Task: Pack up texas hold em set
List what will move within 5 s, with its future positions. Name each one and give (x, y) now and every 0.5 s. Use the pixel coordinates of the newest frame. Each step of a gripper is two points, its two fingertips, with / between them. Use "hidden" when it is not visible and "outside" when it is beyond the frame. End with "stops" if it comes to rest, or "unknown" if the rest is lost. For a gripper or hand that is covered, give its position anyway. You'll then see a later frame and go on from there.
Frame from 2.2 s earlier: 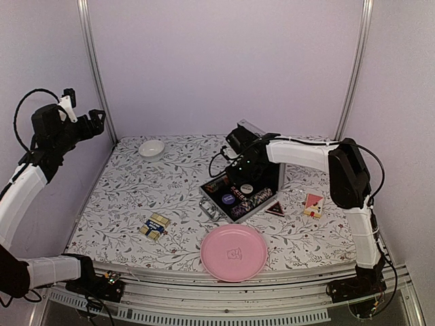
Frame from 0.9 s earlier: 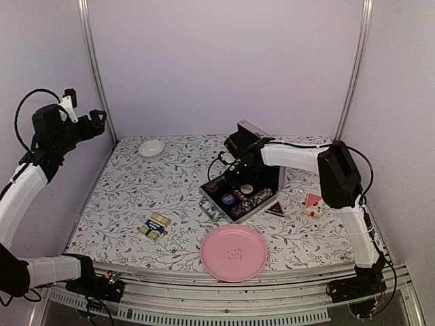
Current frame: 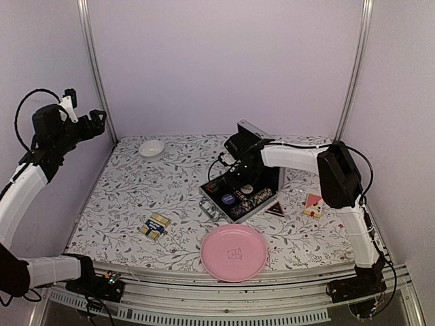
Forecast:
red card box: (313, 206) (313, 206) (313, 206) (313, 206) (313, 206) (313, 206) (313, 206) (313, 206) (315, 203) (321, 182) (269, 169)
robot's right gripper: (231, 187)/(234, 185) (226, 182)/(234, 178) (221, 177)/(234, 170) (243, 190)/(260, 179) (293, 192)/(314, 195) (304, 204)/(327, 210) (304, 204)/(325, 209) (304, 207)/(322, 209) (306, 206)/(323, 208) (314, 177)/(330, 182) (282, 140)/(297, 140)

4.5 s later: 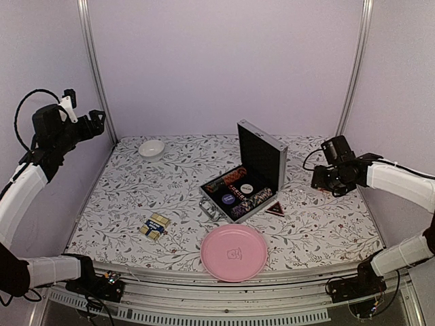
red card box: (324, 183) (272, 170) (227, 160) (241, 176) (247, 184) stops
robot's right gripper: (313, 180)/(330, 185) (287, 140)/(302, 141) (224, 173)/(239, 167) (239, 180)/(253, 174) (245, 191)/(258, 184) (246, 190)/(259, 182) (245, 191)/(259, 183) (245, 191)/(258, 184) (245, 191)/(258, 184) (244, 191)/(257, 184) (241, 188)/(258, 179)

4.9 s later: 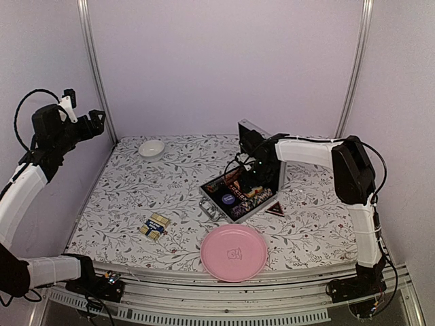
blue and yellow card box: (155, 227) (155, 227) (155, 227) (155, 227) (155, 227) (155, 227) (157, 226) (172, 222) (178, 220) stops
robot's left gripper: (82, 121)/(104, 114) (82, 121)/(104, 114) (82, 121)/(105, 114) (84, 121)/(106, 114) (124, 155)/(144, 153) (137, 216)/(157, 213) (140, 230)/(161, 228) (171, 234)/(191, 235) (154, 193)/(175, 192) (101, 143)/(123, 136) (85, 141)/(109, 136)
robot's right gripper: (243, 190)/(258, 183) (244, 180)/(255, 175) (246, 184)/(254, 181) (245, 188)/(252, 185) (218, 179)/(230, 171) (218, 177)/(232, 167) (217, 179)/(232, 169) (218, 178)/(235, 168) (210, 182)/(229, 171) (174, 220)/(189, 204) (174, 229)/(188, 212)

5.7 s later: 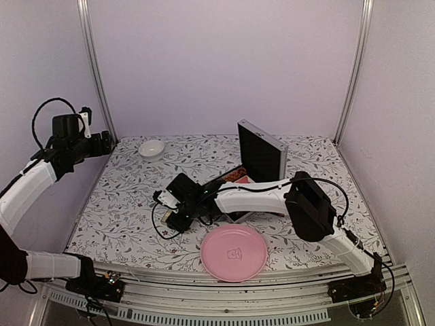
blue and yellow card box: (177, 219) (187, 183) (226, 189) (229, 196) stops
robot's right gripper: (171, 226)/(180, 212) (180, 190)/(195, 180) (220, 187)/(236, 182) (219, 194)/(234, 191) (219, 196)/(234, 192) (219, 201)/(233, 194) (217, 201)/(234, 193) (221, 193)/(233, 189) (227, 200)/(235, 197) (224, 197)/(234, 194) (232, 174)/(252, 167)

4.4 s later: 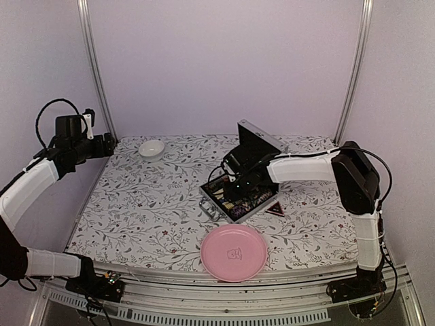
robot's left gripper: (90, 144)/(113, 141) (86, 142)/(110, 139) (75, 139)/(100, 134) stops
robot's right gripper: (225, 197)/(233, 195) (225, 180)/(243, 174) (281, 190)/(305, 189) (291, 195)/(314, 197) (289, 195)/(311, 196) (290, 194)/(309, 195) (293, 193)/(307, 194) (299, 203)/(314, 204) (266, 223)/(280, 218) (230, 197)/(244, 190) (243, 183)/(256, 177)

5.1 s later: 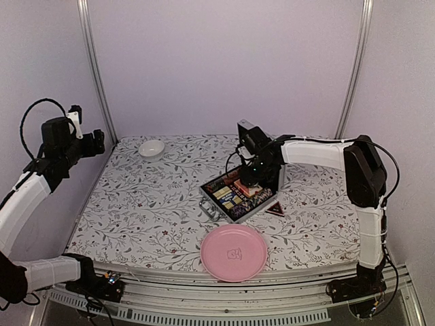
robot's right gripper: (243, 182)/(255, 176) (241, 187)/(253, 180) (242, 187)/(254, 181) (242, 186)/(254, 180) (241, 187)/(256, 179) (228, 184)/(246, 172) (234, 214)/(252, 197) (267, 207)/(291, 203) (266, 210)/(289, 208) (264, 211)/(284, 209) (265, 210)/(281, 208)

